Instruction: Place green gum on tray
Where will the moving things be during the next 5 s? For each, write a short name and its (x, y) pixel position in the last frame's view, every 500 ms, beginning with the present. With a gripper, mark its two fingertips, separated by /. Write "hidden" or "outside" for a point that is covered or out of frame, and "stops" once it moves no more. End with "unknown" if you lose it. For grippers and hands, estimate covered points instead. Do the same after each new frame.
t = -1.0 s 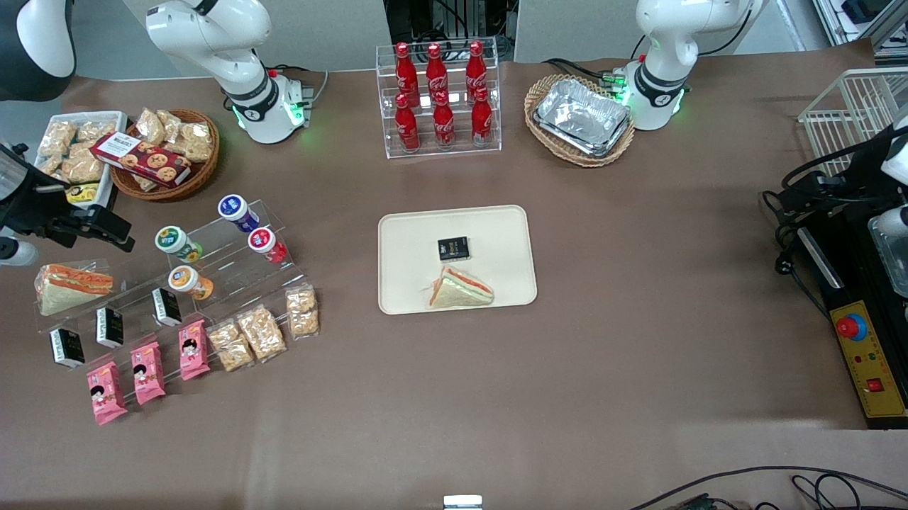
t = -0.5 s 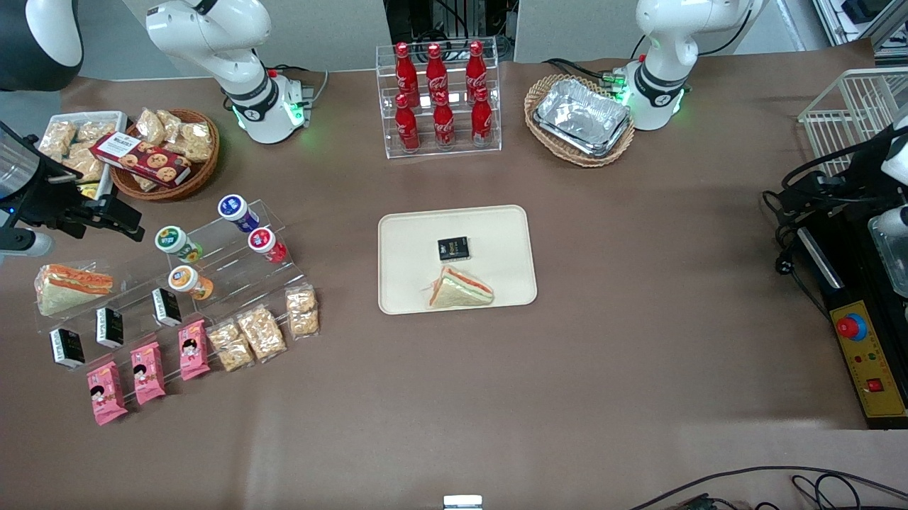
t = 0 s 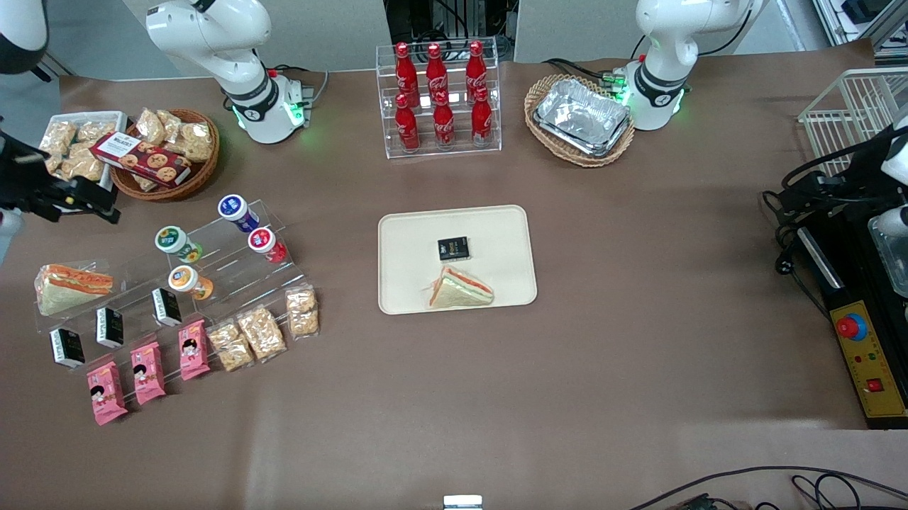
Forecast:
green gum bottle: (179, 244) (179, 244) (179, 244) (179, 244) (179, 244) (179, 244) (178, 244) (167, 240) (153, 219) (209, 207) (319, 224)
gripper: (65, 218)/(118, 219) (65, 182)/(113, 180) (76, 186)/(124, 184) (111, 212)/(156, 210) (144, 230)/(185, 229) (158, 237)/(196, 235) (164, 244)/(194, 243) (161, 246)/(185, 245) (115, 212)/(144, 210) (195, 191)/(225, 192) (315, 221)/(342, 224)

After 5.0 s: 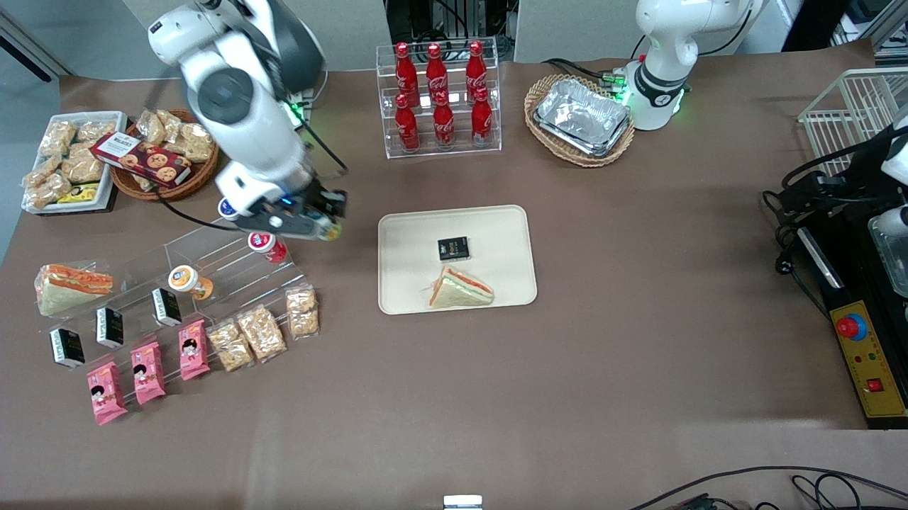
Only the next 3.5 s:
green gum bottle: (319, 224) hidden hidden hidden hidden (397, 241) stops
gripper: (307, 217)/(335, 220) (360, 245)/(384, 247) (381, 242)/(403, 244) (386, 240)/(408, 242) (380, 240)/(415, 242) (327, 239)/(369, 243) (209, 277)/(258, 280) (19, 262)/(77, 268)

